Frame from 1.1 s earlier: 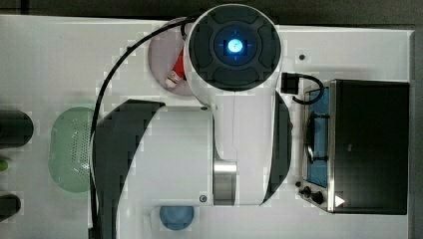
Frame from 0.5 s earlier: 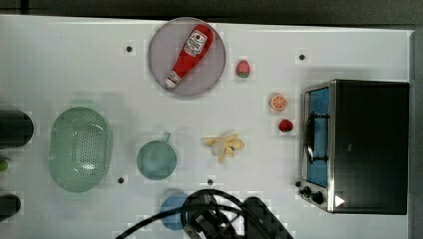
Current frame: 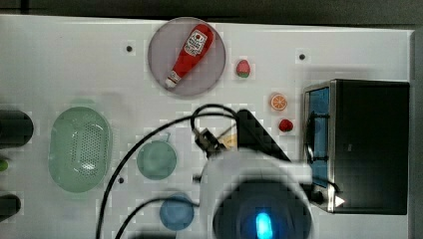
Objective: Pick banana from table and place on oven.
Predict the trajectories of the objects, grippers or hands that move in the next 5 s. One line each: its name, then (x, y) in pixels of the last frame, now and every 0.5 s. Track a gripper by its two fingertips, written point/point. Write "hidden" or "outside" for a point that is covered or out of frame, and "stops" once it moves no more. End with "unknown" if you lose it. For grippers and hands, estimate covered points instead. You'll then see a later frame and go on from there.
peeled yellow banana: (223, 146) (223, 146) (223, 146) (223, 146) hidden hidden hidden (251, 136) (301, 140) (351, 144) (373, 143)
robot gripper: (226, 158)/(252, 186) (222, 147)/(245, 172) (218, 135)/(238, 157) (216, 134)/(232, 153) (219, 139)/(229, 151) (222, 138)/(230, 147) (226, 134)/(235, 144) (251, 133)/(261, 144) (302, 136)/(312, 147) (352, 139)/(363, 150) (372, 138)/(382, 149)

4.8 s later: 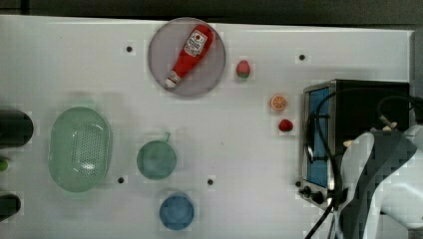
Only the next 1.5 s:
robot gripper: (373, 137)/(383, 149) (370, 139)/(380, 150) (365, 133)/(382, 152) (362, 127)/(385, 153)

